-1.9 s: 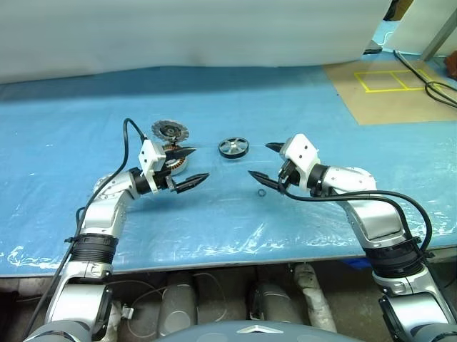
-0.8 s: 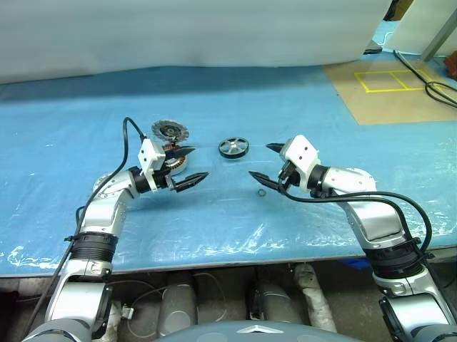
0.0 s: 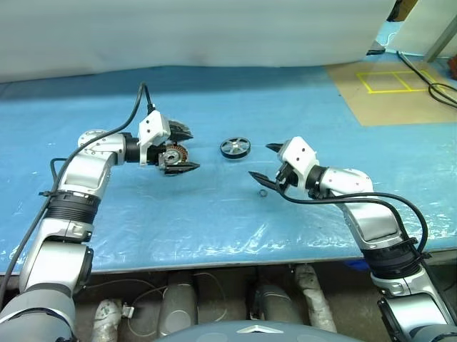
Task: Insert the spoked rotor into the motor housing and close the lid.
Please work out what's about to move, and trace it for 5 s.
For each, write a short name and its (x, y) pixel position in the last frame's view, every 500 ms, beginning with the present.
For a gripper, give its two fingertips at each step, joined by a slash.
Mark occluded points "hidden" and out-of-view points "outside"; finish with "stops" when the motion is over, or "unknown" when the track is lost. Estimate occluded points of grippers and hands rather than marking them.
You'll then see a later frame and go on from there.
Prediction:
motor housing with copper coils: (171, 159) (171, 159) (172, 159) (174, 159) (173, 161) (197, 175) (213, 183) (222, 183) (223, 186) (221, 189) (221, 191)
toothed round lid: (171, 131) (172, 131) (173, 131) (174, 133) (171, 133) (197, 147) (213, 152) (214, 150) (222, 157) (232, 165) (239, 170)
left gripper: (193, 137)/(200, 165) (172, 144)/(175, 177) (172, 146)/(175, 180) (174, 147)/(176, 177) (172, 148)/(174, 177) (196, 163)/(197, 192) (213, 170)/(214, 200) (223, 170)/(227, 208) (213, 170)/(218, 205) (198, 171)/(204, 198) (187, 177)/(193, 200)
right gripper: (265, 145)/(248, 172) (265, 147)/(248, 173) (267, 148)/(249, 174) (268, 148)/(250, 174) (268, 148)/(250, 173) (268, 149)/(251, 174) (269, 155)/(251, 179) (269, 155)/(251, 179) (270, 162)/(253, 186) (270, 170)/(255, 195) (261, 187)/(253, 201)

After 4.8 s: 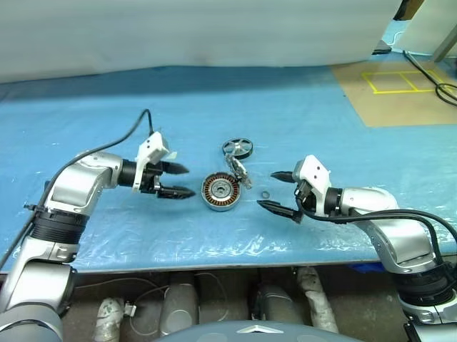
toothed round lid: (239, 170) (239, 170) (239, 170) (238, 170) (238, 168) (236, 165) (227, 164) (218, 162) (217, 161) stops
left gripper: (189, 171)/(196, 194) (186, 180)/(193, 203) (189, 180)/(197, 204) (191, 179)/(199, 203) (191, 182)/(200, 206) (191, 183)/(200, 208) stops
right gripper: (271, 175)/(256, 201) (252, 194)/(248, 204) (244, 198)/(240, 209) (243, 186)/(232, 210) (249, 173)/(237, 191) (245, 170)/(239, 176) (235, 166)/(231, 171) (226, 162)/(223, 166) (237, 160)/(232, 166) (248, 157)/(241, 165) (259, 159)/(251, 169)

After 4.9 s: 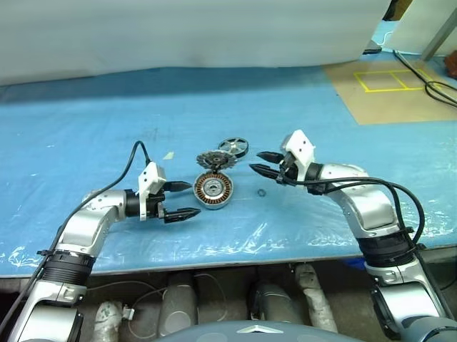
small dark ring washer: (261, 192) (261, 192) (261, 192) (261, 192) (260, 192) (250, 187) (226, 178) (214, 184) stops
right gripper: (256, 155)/(248, 165) (272, 175)/(264, 186) (266, 182)/(258, 192) (265, 184)/(258, 196) (260, 188)/(256, 196) (252, 183)/(248, 190) (227, 174)/(224, 182) (215, 180)/(213, 187) stops

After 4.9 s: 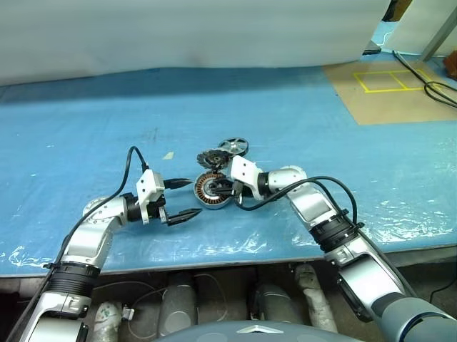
right gripper: (214, 182)/(211, 190) (214, 182)/(212, 190) (215, 182)/(213, 190) (215, 182)/(213, 190) (215, 175)/(213, 197) (216, 180)/(214, 194) (211, 183)/(210, 188) (211, 185)/(210, 189) (211, 176)/(210, 179) (212, 178)/(211, 181) (212, 180)/(211, 183)

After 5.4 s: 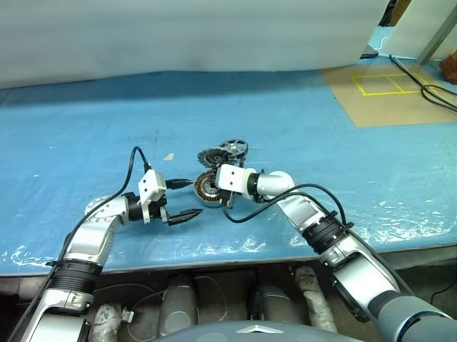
right gripper: (212, 182)/(211, 185) (211, 179)/(210, 182) (209, 175)/(208, 178) (208, 180)/(207, 183) (211, 182)/(210, 186) (210, 176)/(209, 178) (210, 170)/(208, 172) (210, 179)/(209, 182) (208, 178)/(207, 181) (210, 180)/(209, 183) (212, 180)/(211, 183)

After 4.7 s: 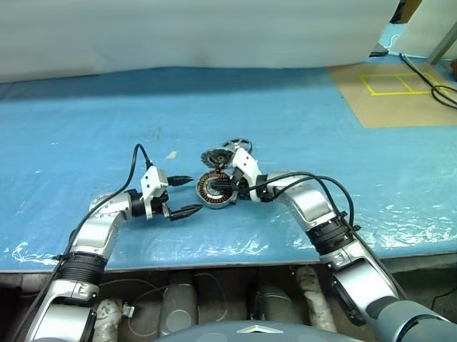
right gripper: (212, 183)/(211, 187) (212, 177)/(211, 180) (212, 182)/(211, 185) (221, 177)/(219, 180) (215, 180)/(214, 183) (206, 186)/(206, 190) (208, 189)/(207, 192) (210, 189)/(209, 192) (211, 188)/(211, 192) (213, 186)/(212, 189) (216, 182)/(215, 185)

